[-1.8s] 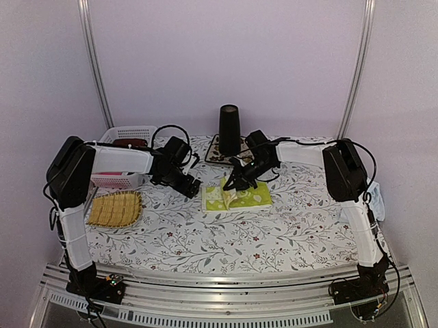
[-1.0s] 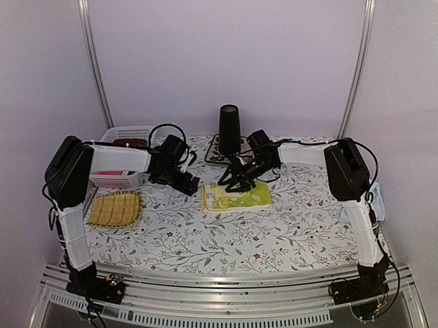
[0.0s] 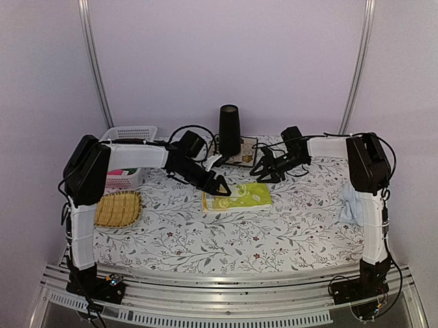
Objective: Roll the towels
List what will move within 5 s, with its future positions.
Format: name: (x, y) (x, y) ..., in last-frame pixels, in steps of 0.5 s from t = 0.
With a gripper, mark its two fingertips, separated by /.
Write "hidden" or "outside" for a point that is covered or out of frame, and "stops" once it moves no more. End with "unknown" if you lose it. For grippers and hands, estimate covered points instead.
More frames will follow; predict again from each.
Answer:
robot's left gripper: (219, 191)/(230, 195) (217, 202)/(229, 208) (206, 208)/(217, 215) (208, 188)/(225, 196) (216, 178)/(231, 179) (215, 188)/(230, 189) (213, 189)/(228, 191) (204, 166)/(222, 169) (210, 202)/(225, 209) (216, 217)/(230, 224) (210, 212)/(227, 219)
robot's right gripper: (251, 174)/(258, 181) (252, 182)/(260, 188) (251, 183)/(260, 189) (250, 182)/(258, 188) (254, 182)/(262, 188) (256, 193)/(263, 200) (256, 195)/(264, 201) (257, 159)/(269, 167) (252, 168)/(265, 176) (249, 171)/(261, 179) (247, 185)/(260, 192)

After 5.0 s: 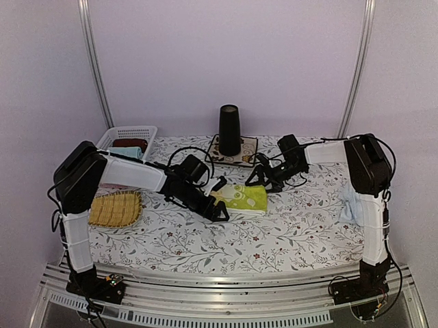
yellow-green patterned towel: (233, 198) (231, 199) (226, 202) (224, 204) (226, 204) stops
robot's left gripper: (210, 212)/(227, 219) (195, 198)/(213, 204) (191, 183)/(209, 187) (182, 193)/(200, 195) (197, 188)/(214, 187) (208, 182)/(225, 183) (177, 140)/(197, 154) (198, 203)/(204, 232) (214, 215)/(214, 233) (221, 221)/(220, 233) (223, 222)/(223, 230)
robot's right gripper: (247, 185)/(260, 191) (244, 196)/(257, 202) (234, 219)/(248, 223) (247, 215)/(264, 214) (258, 218)/(276, 217) (266, 208)/(283, 204) (265, 190)/(280, 169) (257, 223)/(261, 193) (258, 216)/(265, 186) (263, 210)/(273, 180) (264, 210)/(274, 180)

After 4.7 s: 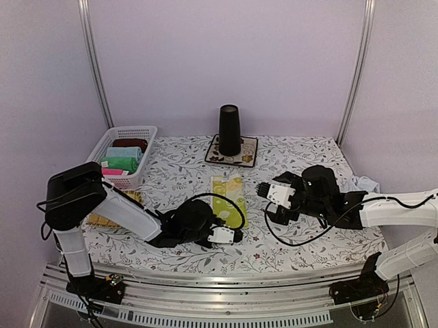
robot's left gripper: (223, 222)/(222, 231) (223, 225)/(223, 227) (224, 227)/(224, 227) (224, 219)/(224, 219) (222, 226)/(222, 227) (222, 225)/(222, 225) (222, 225)/(222, 225) (214, 220)/(215, 230) (196, 204)/(200, 221) (201, 208)/(203, 226) (212, 222)/(211, 238)
robot's right gripper: (264, 210)/(274, 180) (264, 211)/(273, 181) (264, 215)/(270, 184) (262, 231)/(263, 200) (248, 230)/(248, 206) (241, 241)/(239, 220) (235, 228)/(235, 223) (232, 227)/(232, 226) (233, 232)/(233, 232) (235, 228)/(235, 228) (236, 227)/(236, 227)

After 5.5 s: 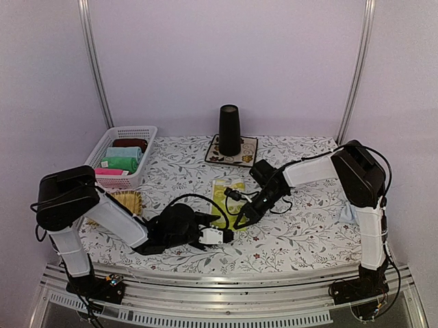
robot's left gripper: (218, 216)/(218, 231) (215, 218)/(215, 229) (217, 221)/(217, 221) (216, 227)/(216, 228) (207, 218)/(210, 226) (197, 208)/(200, 234) (220, 209)/(218, 226) (220, 217)/(218, 225) (221, 221)/(221, 222) (222, 219)/(222, 219) (223, 224)/(223, 224)
robot's right gripper: (236, 227)/(236, 227) (236, 226)/(236, 226) (236, 226)/(236, 226) (237, 223)/(237, 223) (236, 222)/(236, 222) (235, 222)/(235, 222) (235, 222)/(235, 222) (234, 222)/(234, 222) (233, 221)/(236, 221) (246, 201)/(251, 197) (257, 216)/(260, 194)

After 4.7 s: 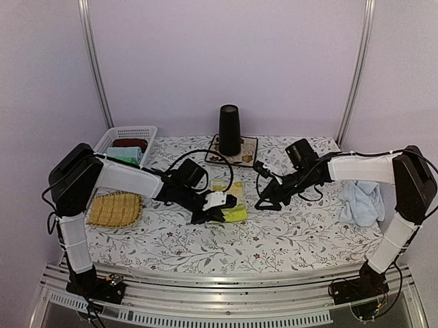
yellow-green patterned towel: (228, 202) (229, 204) (228, 205) (227, 205) (227, 206) (226, 208) (225, 210) (226, 214) (227, 217) (228, 217) (230, 219)
robot's left gripper: (223, 219)/(223, 220) (226, 224)/(226, 225) (223, 223)/(223, 223) (223, 223)/(223, 223) (223, 222)/(223, 225) (207, 203)/(208, 218) (187, 216)/(188, 237) (203, 225)/(201, 241) (220, 229)/(218, 239) (225, 232)/(224, 238) (227, 239)/(227, 240)
robot's right gripper: (256, 207)/(261, 197) (250, 223)/(250, 201) (241, 233)/(240, 216) (235, 228)/(234, 215) (234, 224)/(234, 222) (230, 228)/(230, 227) (228, 231)/(228, 230) (230, 236)/(230, 235) (231, 236)/(231, 235) (232, 236)/(232, 236) (232, 234)/(235, 231)

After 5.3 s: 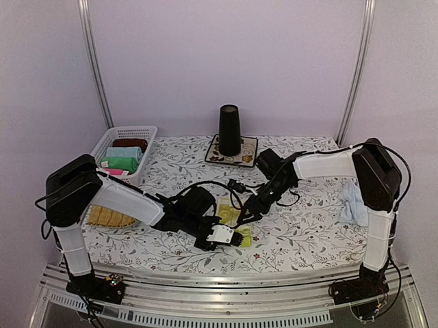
yellow-green patterned towel: (233, 222) (236, 219) (238, 217) stops
robot's left gripper: (229, 243)/(229, 244) (234, 235)/(234, 235) (236, 232)/(236, 232) (236, 232)/(236, 232) (236, 231)/(236, 232) (231, 220)/(231, 234) (207, 210)/(209, 233) (210, 209)/(212, 236) (224, 221)/(223, 240) (231, 221)/(229, 235) (230, 225)/(230, 231)
robot's right gripper: (239, 223)/(243, 217) (261, 220)/(265, 205) (254, 230)/(256, 211) (244, 236)/(244, 221) (243, 231)/(243, 228) (240, 233)/(240, 230) (238, 234)/(238, 231) (239, 232)/(239, 231) stops

